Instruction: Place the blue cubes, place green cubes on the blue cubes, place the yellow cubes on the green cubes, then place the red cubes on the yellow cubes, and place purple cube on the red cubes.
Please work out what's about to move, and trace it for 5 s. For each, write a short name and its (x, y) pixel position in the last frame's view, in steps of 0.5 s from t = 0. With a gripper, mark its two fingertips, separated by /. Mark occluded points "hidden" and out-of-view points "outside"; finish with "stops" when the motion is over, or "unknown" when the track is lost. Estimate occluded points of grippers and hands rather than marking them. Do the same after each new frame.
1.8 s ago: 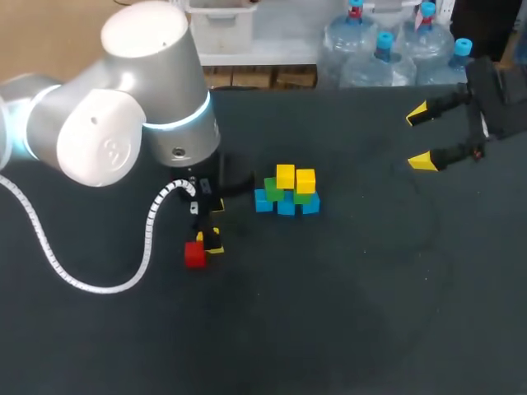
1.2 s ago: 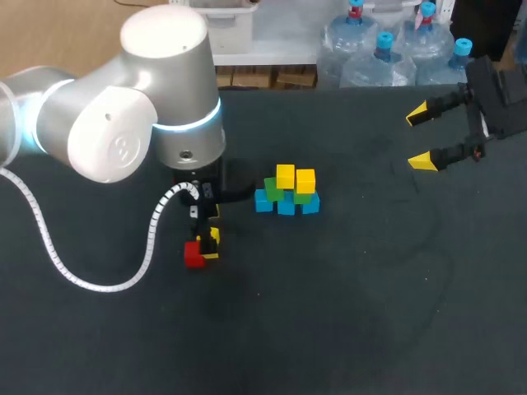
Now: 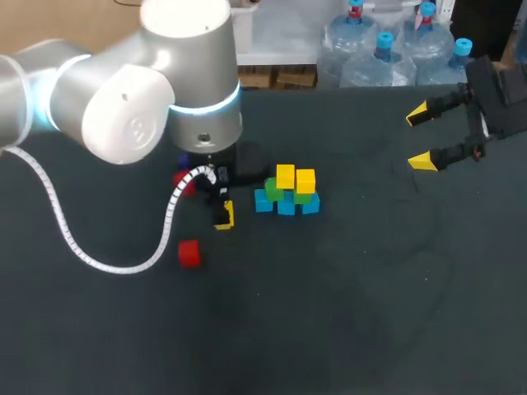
yellow cube: (224, 214) (236, 179) (247, 170) (250, 170) (251, 170) (256, 172) (259, 174) (262, 175) stops
robot's left gripper: (223, 211)/(224, 225) (236, 177)/(236, 191) (246, 168)/(247, 182) (253, 165)/(254, 179) (250, 169)/(251, 182) (256, 172)/(258, 185) (259, 172)/(261, 185) (260, 174)/(262, 187) stops

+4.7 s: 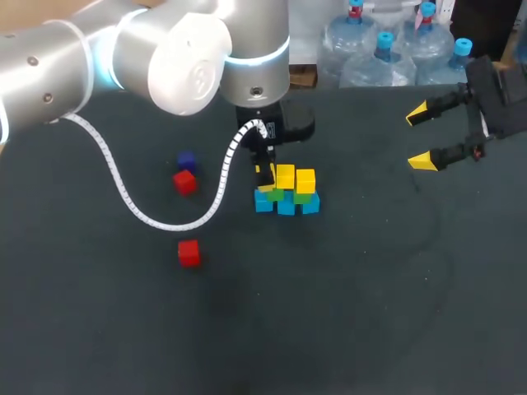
robot's left gripper: (264, 175)/(265, 188) (265, 176)/(266, 189) (265, 177)/(267, 189) (264, 178)/(265, 190) (264, 176)/(265, 188) (265, 177)/(266, 189) (265, 176)/(267, 191) (266, 164)/(269, 194) (251, 149)/(256, 185) (209, 156)/(217, 195) (183, 164)/(197, 199)

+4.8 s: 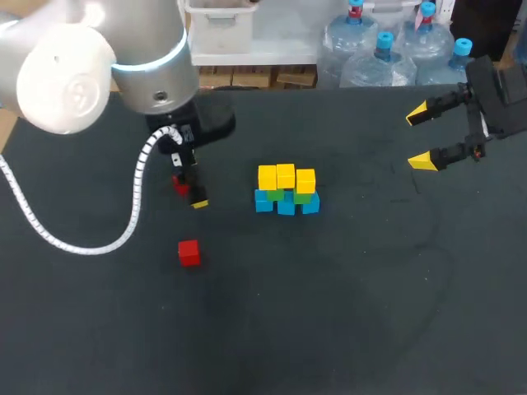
robot's left gripper: (190, 165)/(200, 203) (188, 159)/(200, 193) (172, 162)/(189, 194) (182, 167)/(200, 196) (178, 173)/(196, 201) (178, 174)/(196, 202) (173, 167)/(191, 197) (177, 163)/(194, 193) (175, 167)/(192, 196) (177, 168)/(194, 196) (176, 174)/(191, 198)

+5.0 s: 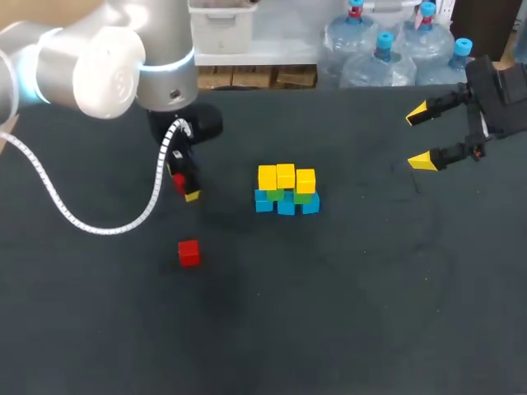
red cube: (184, 183) (201, 171) (218, 159) (239, 154) (260, 157) (270, 161) (273, 164) stops
robot's left gripper: (176, 174)/(191, 198) (183, 186)/(189, 196) (203, 162)/(206, 174) (238, 147)/(240, 161) (258, 151)/(259, 165) (270, 160)/(271, 174) stops

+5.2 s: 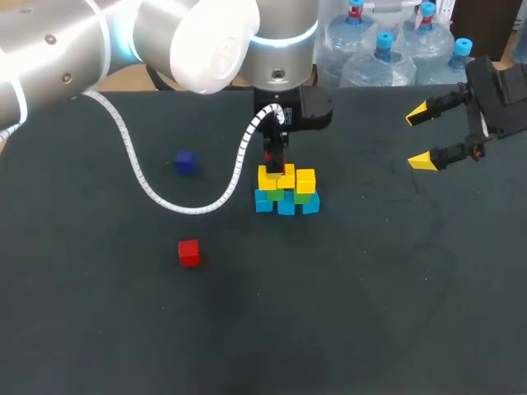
robot's left gripper: (273, 160)/(274, 175) (277, 143)/(279, 174) (242, 136)/(247, 178) (203, 181)/(215, 223) (183, 203)/(190, 249) (192, 230)/(196, 274) (191, 247)/(200, 288) (188, 236)/(196, 279) (183, 233)/(188, 274) (184, 232)/(190, 272) (186, 236)/(191, 275)

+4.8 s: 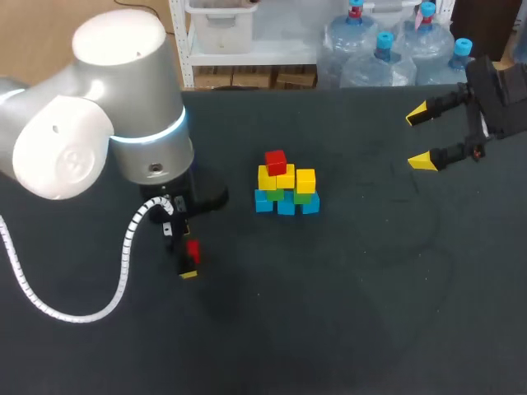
red cube: (189, 253) (189, 253) (216, 257) (244, 261) (272, 265) (282, 265) (293, 266) stops
robot's left gripper: (184, 234)/(189, 273) (188, 241)/(192, 270) (196, 253)/(199, 266) (246, 254)/(249, 268) (268, 256)/(272, 271) (288, 263)/(290, 278) (297, 261)/(300, 282) (294, 242)/(300, 285) (252, 203)/(258, 251) (200, 183)/(203, 235) (159, 155)/(164, 202)

